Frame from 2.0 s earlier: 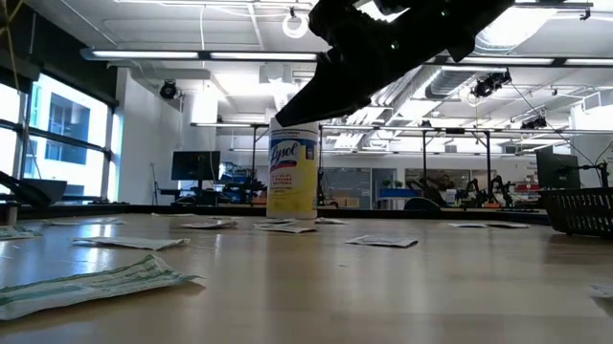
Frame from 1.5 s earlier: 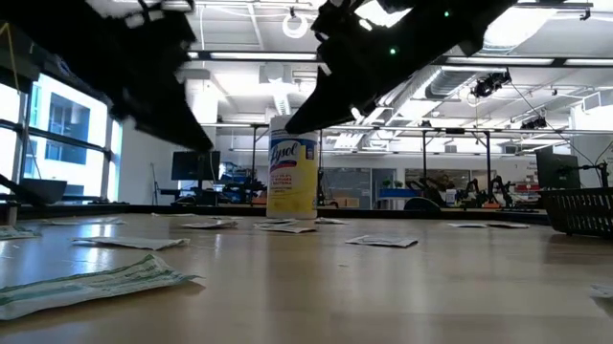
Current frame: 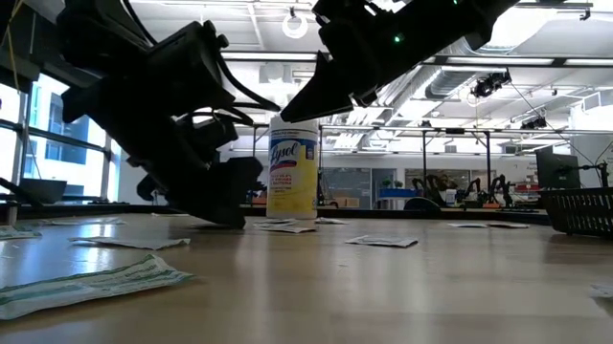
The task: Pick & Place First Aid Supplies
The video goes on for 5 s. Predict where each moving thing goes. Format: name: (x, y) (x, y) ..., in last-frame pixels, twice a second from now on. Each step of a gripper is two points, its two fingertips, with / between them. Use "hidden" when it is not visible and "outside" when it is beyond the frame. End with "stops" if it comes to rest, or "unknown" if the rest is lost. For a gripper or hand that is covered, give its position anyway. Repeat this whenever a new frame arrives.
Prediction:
small white sachet: (212, 226) (195, 200) (66, 176) hidden hidden hidden hidden hidden hidden hidden hidden
robot's left gripper: (224, 227)/(236, 230) (226, 209)/(226, 209) (118, 153)/(118, 153) outside outside outside outside outside outside (88, 122)/(85, 122) (196, 174)/(194, 175)
robot's right gripper: (283, 117)/(289, 118) (283, 117)/(290, 119) (284, 118)/(290, 119) (282, 119)/(288, 121) (280, 117)/(287, 120) (280, 117)/(287, 120) (276, 111)/(279, 116) (276, 107)/(279, 112) (298, 142)/(289, 146) (365, 225)/(355, 221) (354, 229)/(352, 223)

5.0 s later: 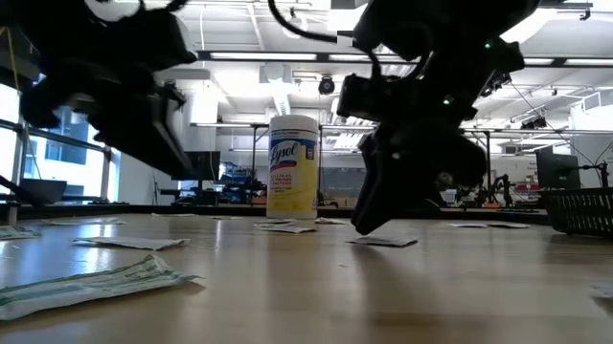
small white sachet: (381, 241) (374, 238) (367, 235) (361, 232) (361, 232) (361, 232) (361, 232) (356, 227) (350, 209) (335, 183) (335, 182)
robot's left gripper: (190, 176)/(188, 177) (247, 149)/(247, 150) (258, 146)/(258, 146) (255, 150)/(256, 150) (251, 156)/(251, 156) (250, 158)/(250, 158) (250, 158)/(250, 158) (251, 157)/(252, 157) (254, 146)/(253, 145) (263, 155)/(259, 156) (285, 146)/(266, 170)
robot's right gripper: (357, 230)/(353, 224) (374, 215)/(369, 212) (364, 233)/(362, 226) (364, 212)/(364, 207) (362, 223)/(367, 218) (364, 234)/(369, 228) (365, 234)/(370, 229) (378, 253)/(379, 252) (366, 224)/(366, 224) (331, 174)/(331, 174) (340, 177)/(340, 177)

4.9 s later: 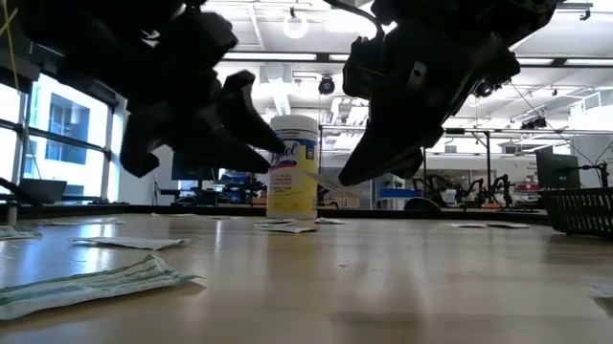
small white sachet: (337, 185) (327, 169) (308, 154) (289, 138) hidden hidden hidden hidden hidden hidden hidden
robot's left gripper: (284, 151)/(269, 170) (282, 146)/(257, 174) (299, 108)/(280, 133) (292, 116)/(291, 117) (228, 127)/(228, 127) outside outside outside outside (125, 16)/(125, 16) (169, 90)/(170, 91)
robot's right gripper: (341, 180)/(341, 180) (332, 162)/(332, 162) (302, 105)/(302, 105) (294, 104)/(294, 105) (286, 83)/(287, 89) (282, 93)/(284, 97) (281, 90)/(283, 94) (282, 93)/(284, 98) (289, 110)/(290, 114) (376, 182)/(377, 182) (360, 167)/(369, 167)

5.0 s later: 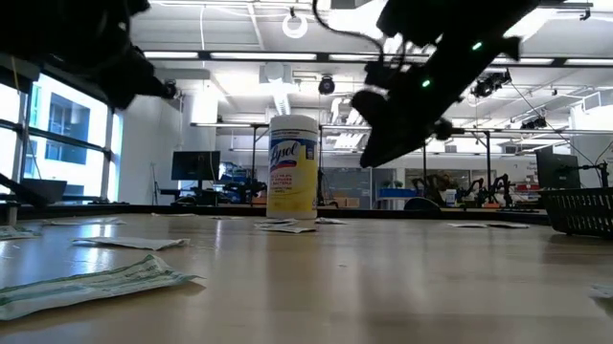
white sachet with red print: (330, 221) (330, 221) (336, 223) (345, 226) (351, 221) (350, 219) (352, 225) (354, 226) (351, 224) (336, 214) (314, 191)
robot's left gripper: (169, 90)/(170, 91) (170, 110)/(170, 110) (169, 110)/(170, 110) (169, 110)/(170, 110) (169, 110)/(170, 110) (169, 110)/(170, 111) (169, 110)/(170, 110) (169, 110)/(170, 110) (168, 114)/(168, 115) (202, 166)/(201, 166) (253, 144)/(248, 152)
robot's right gripper: (360, 167)/(369, 167) (319, 194)/(327, 194) (326, 224)/(333, 222) (335, 221)/(339, 218) (330, 213)/(335, 209) (332, 226)/(337, 222) (323, 201)/(331, 199) (329, 220)/(338, 218) (332, 230)/(338, 229) (316, 211)/(316, 211) (281, 150)/(281, 151)

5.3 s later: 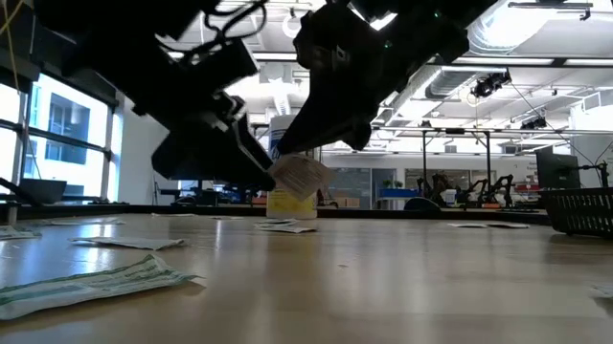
white sachet with red print: (301, 176) (301, 177) (283, 177) hidden hidden hidden hidden hidden hidden hidden hidden
robot's left gripper: (277, 173)/(274, 188) (291, 184)/(288, 195) (279, 196)/(279, 196) (138, 146)/(138, 146) outside outside outside outside (103, 73)/(105, 78) (166, 106)/(172, 114) (163, 120)/(169, 128)
robot's right gripper: (280, 149)/(280, 149) (279, 148)/(279, 148) (277, 142)/(277, 143) (266, 98)/(269, 100) (265, 108)/(267, 110) (260, 101)/(263, 103) (260, 101)/(262, 103) (265, 110)/(266, 113) (279, 150)/(282, 149) (283, 209)/(285, 206) (281, 225)/(283, 222)

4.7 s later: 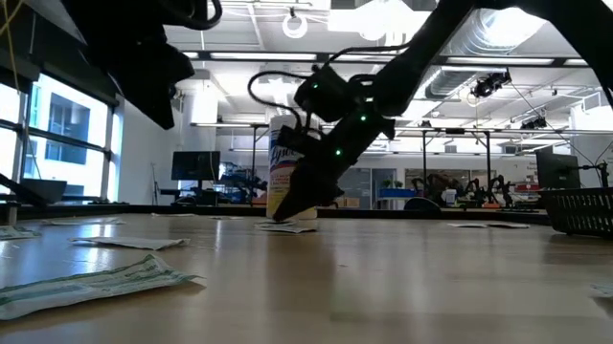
small white sachet: (276, 223) (279, 223) (285, 221) (288, 222) (289, 223) (288, 223) (289, 223) (277, 219) stops
small white sachet: (288, 229) (288, 229) (288, 229) (288, 229) (288, 229) (288, 229) (288, 229) (288, 229) (288, 229) (288, 229) (271, 226)
robot's left gripper: (164, 118)/(170, 126) (169, 121)/(175, 129) (177, 122)/(183, 129) (185, 118)/(192, 125) (176, 144)/(182, 152) (177, 146)/(183, 154) (194, 152)/(201, 159) (194, 166)/(198, 174) stops
robot's right gripper: (276, 219)/(277, 216) (286, 227)/(288, 224) (296, 230)/(296, 230) (280, 201)/(280, 201) (291, 207)/(293, 204) (293, 229)/(296, 227) (294, 231)/(295, 231) (275, 204)/(275, 204) (276, 205)/(276, 204) (275, 223)/(273, 217) (281, 233)/(283, 229)

